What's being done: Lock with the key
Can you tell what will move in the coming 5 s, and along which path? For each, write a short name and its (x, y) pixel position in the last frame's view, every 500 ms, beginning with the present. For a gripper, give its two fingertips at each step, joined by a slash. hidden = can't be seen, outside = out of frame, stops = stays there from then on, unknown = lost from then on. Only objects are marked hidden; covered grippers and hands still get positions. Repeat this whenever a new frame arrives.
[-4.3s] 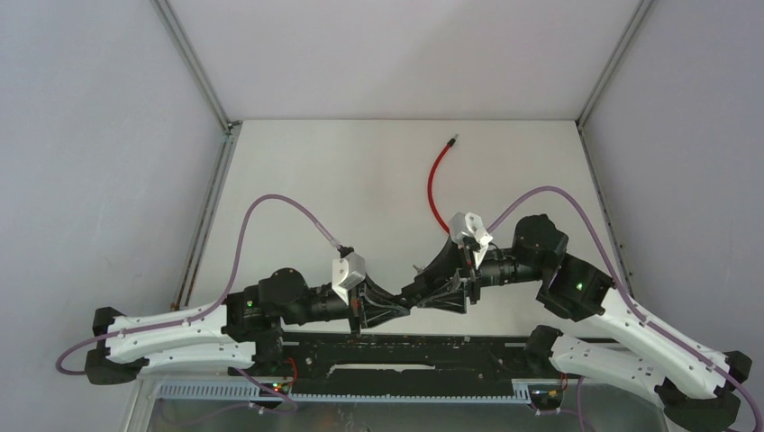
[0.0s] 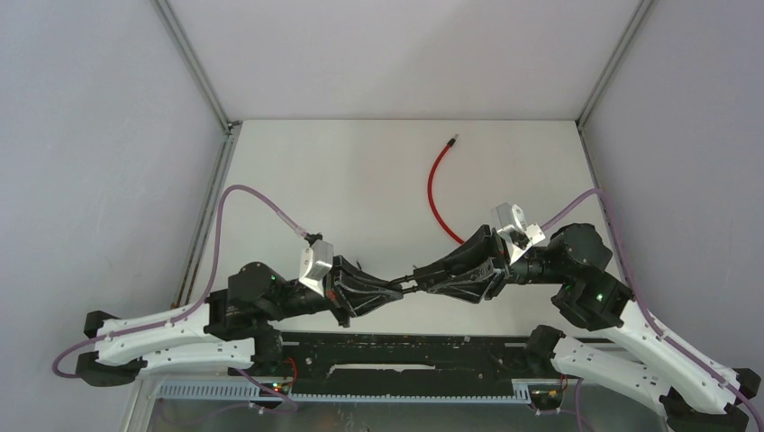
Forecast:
black padlock: (420, 279) (422, 279) (424, 278) (425, 277) (427, 277) (429, 276) (431, 275) (432, 275) stops
robot's left gripper: (405, 291)/(405, 291) (401, 288)/(401, 288) (398, 285)/(398, 285) (401, 284)/(401, 284) (409, 272)/(409, 272) (411, 272)/(411, 272) (410, 272)/(410, 272) (413, 273)/(413, 273) (421, 276)/(421, 276) (432, 284)/(432, 284) (437, 286)/(437, 286)
robot's right gripper: (423, 285)/(422, 271) (421, 283)/(419, 269) (419, 283)/(418, 269) (419, 283)/(418, 269) (415, 293)/(413, 279) (418, 296)/(416, 283) (424, 292)/(422, 279) (425, 294)/(423, 280) (429, 296)/(427, 283) (434, 304)/(431, 291) (436, 309)/(433, 295)

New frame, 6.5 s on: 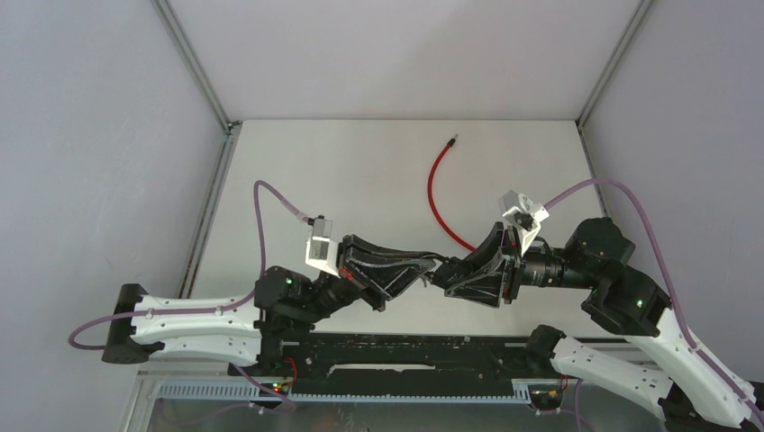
robot's left gripper: (439, 266)/(439, 266) (441, 267)/(441, 267) (437, 280)/(437, 280) (439, 287)/(439, 287) (440, 316)/(445, 334) (401, 268)/(415, 305) (419, 272)/(432, 311) (423, 267)/(433, 299) (431, 279)/(438, 303) (435, 293)/(435, 293) (435, 300)/(435, 300)
robot's right gripper: (441, 282)/(442, 270) (442, 282)/(444, 269) (451, 283)/(453, 270) (455, 273)/(456, 259) (454, 243)/(458, 231) (448, 259)/(450, 245) (442, 270)/(439, 255) (439, 274)/(436, 259) (437, 271)/(435, 256) (437, 271)/(435, 256) (441, 282)/(439, 264)

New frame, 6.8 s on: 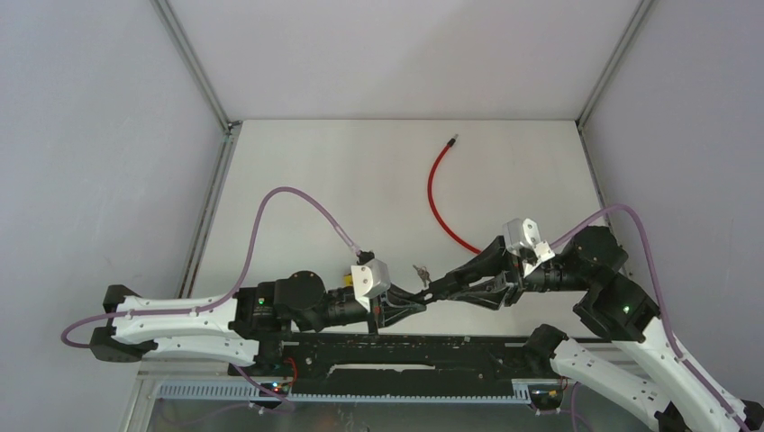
black padlock: (442, 289) (435, 294) (428, 300) (421, 301) (416, 301) (414, 300) (411, 301) (407, 305) (406, 307) (427, 289) (448, 273)
robot's left gripper: (426, 303)/(426, 303) (424, 306)/(424, 306) (417, 310)/(417, 310) (410, 312)/(410, 312) (409, 312)/(409, 312) (407, 311)/(407, 311) (405, 313)/(405, 313) (390, 324)/(390, 324) (394, 320)/(394, 320) (394, 241)/(405, 290) (407, 246)/(417, 288)
robot's right gripper: (445, 292)/(444, 276) (437, 300)/(435, 285) (431, 306)/(429, 292) (422, 308)/(420, 293) (412, 308)/(410, 294) (402, 310)/(400, 296) (398, 313)/(396, 299) (387, 324)/(385, 311) (391, 319)/(389, 306) (424, 281)/(425, 268) (437, 271)/(437, 257)

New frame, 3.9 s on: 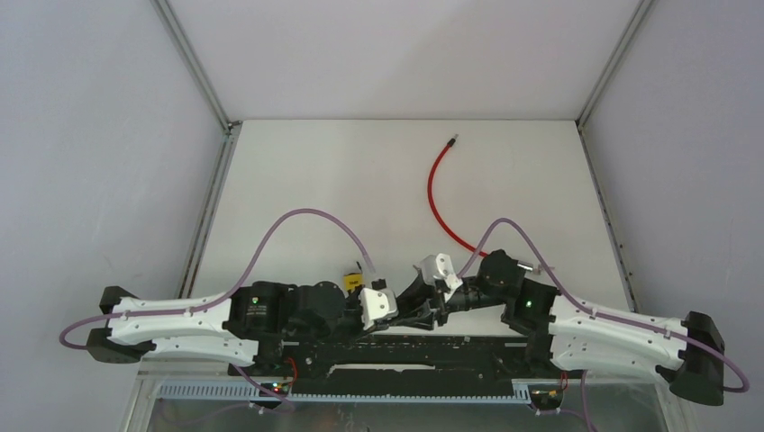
black padlock: (403, 309) (424, 291) (445, 274) (456, 272) (455, 273) (453, 273) (451, 272) (451, 271) (451, 270) (452, 272) (454, 279)
robot's left gripper: (389, 323)/(389, 323) (398, 245)/(409, 292) (404, 245)/(415, 288) (421, 259)/(428, 293) (427, 263)/(431, 283) (429, 264)/(433, 286) (431, 271)/(433, 281) (434, 278)/(435, 280) (433, 278)/(433, 278) (429, 277)/(429, 277) (430, 284)/(430, 284)
robot's right gripper: (387, 321)/(385, 309) (423, 284)/(424, 271) (435, 272)/(435, 259) (448, 269)/(446, 253) (443, 274)/(440, 258) (441, 272)/(438, 257) (439, 271)/(436, 256) (440, 270)/(437, 254) (450, 284)/(449, 249) (449, 283)/(450, 257) (454, 290)/(453, 268)

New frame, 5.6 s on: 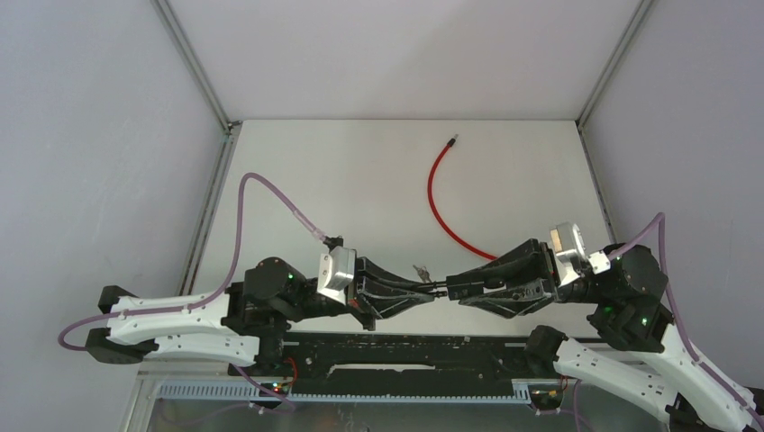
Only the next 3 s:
robot's left gripper: (432, 292)/(432, 292) (434, 293)/(434, 293) (437, 294)/(437, 294) (436, 292)/(436, 292) (433, 287)/(433, 287) (431, 280)/(431, 280) (446, 276)/(446, 276)
robot's right gripper: (456, 295)/(454, 277) (456, 296)/(453, 278) (454, 295)/(452, 276) (450, 293)/(448, 274) (442, 288)/(440, 269) (432, 285)/(431, 265) (424, 295)/(424, 279)

